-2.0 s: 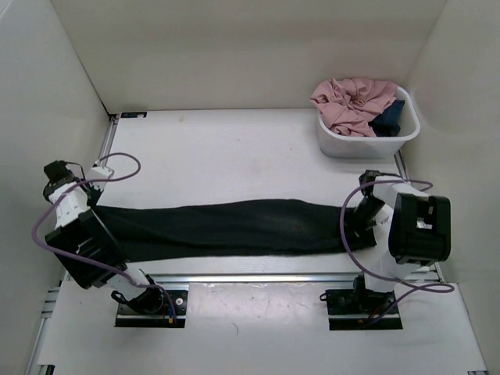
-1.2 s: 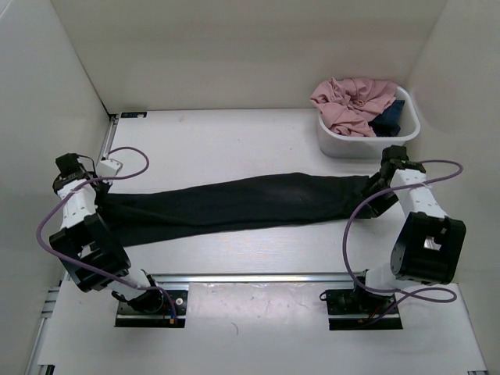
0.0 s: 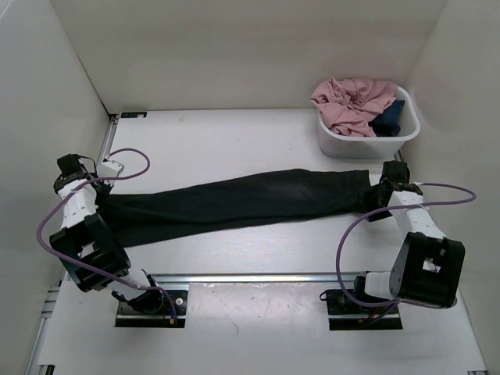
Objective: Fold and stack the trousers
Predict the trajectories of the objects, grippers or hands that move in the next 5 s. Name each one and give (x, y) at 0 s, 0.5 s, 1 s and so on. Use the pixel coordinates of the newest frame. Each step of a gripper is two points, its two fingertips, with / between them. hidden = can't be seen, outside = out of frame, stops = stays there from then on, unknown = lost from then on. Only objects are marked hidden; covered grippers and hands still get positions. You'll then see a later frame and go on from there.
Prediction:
black trousers: (227, 204) (227, 204) (226, 207) (225, 197) (237, 213) (239, 217) (240, 219) (241, 221) (241, 222) (239, 223) (237, 223)
robot's left gripper: (98, 206)/(99, 207) (98, 207)/(99, 207) (92, 195)/(92, 196) (88, 139)/(89, 139) (100, 221)/(101, 222) (102, 239)/(103, 239) (106, 252)/(106, 253) (110, 275)/(111, 275) (96, 250)/(97, 251) (101, 278)/(115, 291) (74, 220)/(89, 230)
robot's right gripper: (360, 200)/(365, 215) (358, 205)/(360, 214) (368, 208)/(368, 208) (375, 179)/(375, 179) (379, 198)/(379, 198) (376, 214)/(376, 214) (375, 216)/(375, 216) (372, 211)/(382, 223) (377, 183)/(391, 196) (362, 187)/(378, 198) (355, 190)/(358, 191)

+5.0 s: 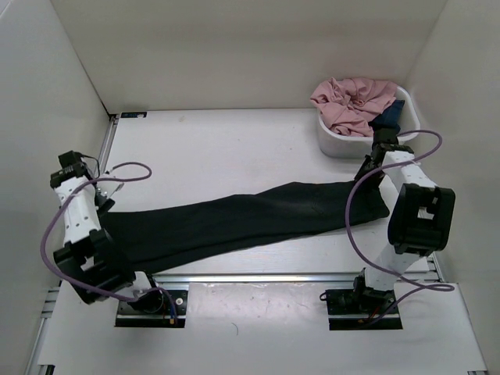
black trousers: (237, 223) (240, 218) (247, 203) (243, 202) (236, 201) (236, 201) (235, 200) (233, 197) (241, 205) (245, 207) (228, 205)
robot's left gripper: (75, 220)/(90, 230) (116, 263)/(127, 270) (115, 196)/(126, 204) (113, 200)/(128, 210) (95, 195)/(115, 192) (112, 200)/(125, 196) (119, 204)/(119, 204) (110, 203)/(110, 203) (113, 236)/(113, 236) (104, 211)/(113, 211) (133, 221)/(138, 221)
robot's right gripper: (355, 190)/(358, 191) (357, 202)/(357, 202) (367, 226)/(367, 226) (366, 199)/(379, 217) (347, 223)/(358, 247) (361, 212)/(374, 236) (350, 214)/(356, 233) (356, 216)/(356, 217) (373, 223)/(374, 224) (385, 209)/(386, 210) (288, 173)/(289, 173)

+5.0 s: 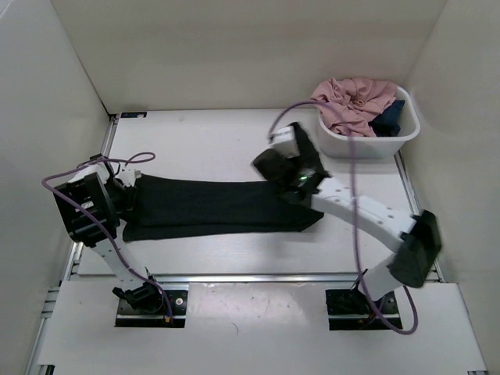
black trousers: (228, 205) (217, 207) stops
robot's left gripper: (132, 221)/(138, 221) (134, 221)/(138, 221) (134, 221)/(138, 221) (128, 215)/(138, 215) (112, 146)/(126, 149) (236, 207)/(242, 217) (235, 213)/(242, 222) (235, 213)/(242, 222) (235, 211)/(242, 221) stops
robot's right gripper: (295, 171)/(296, 170) (244, 201)/(245, 201) (232, 214)/(233, 214) (207, 206)/(225, 193) (296, 188)/(296, 188) (298, 183)/(298, 183) (298, 175)/(298, 175) (300, 215)/(300, 215) (308, 201)/(308, 201) (299, 229)/(299, 229) (299, 217)/(315, 221)

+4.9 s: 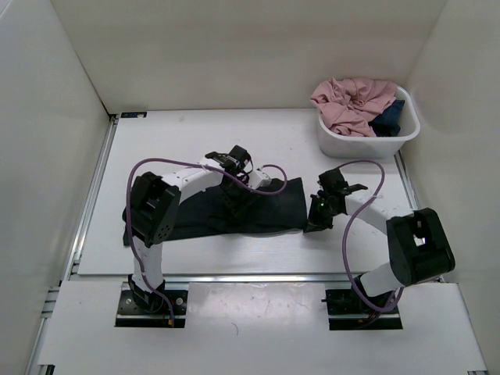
black trousers: (216, 208) (216, 206) (224, 205) (287, 184) (270, 174) (254, 171) (245, 173) stops
robot's left gripper: (234, 209)/(242, 220) (235, 201)/(244, 213) (201, 175)/(213, 186) (183, 189)/(198, 197) (205, 192)/(216, 198) (208, 190)/(217, 194) (179, 186)/(192, 189) (192, 146)/(206, 154) (207, 167)/(219, 172) (186, 144)/(204, 152) (100, 183)/(130, 184)
robot's right gripper: (304, 230)/(304, 230) (290, 201)/(310, 207) (299, 203)/(299, 203) (346, 163)/(346, 163) (278, 154)/(278, 154) (231, 149)/(231, 149) (210, 157)/(222, 163) (259, 155)/(266, 159) (276, 185)/(276, 185) (284, 156)/(305, 165) (350, 188)/(377, 200)

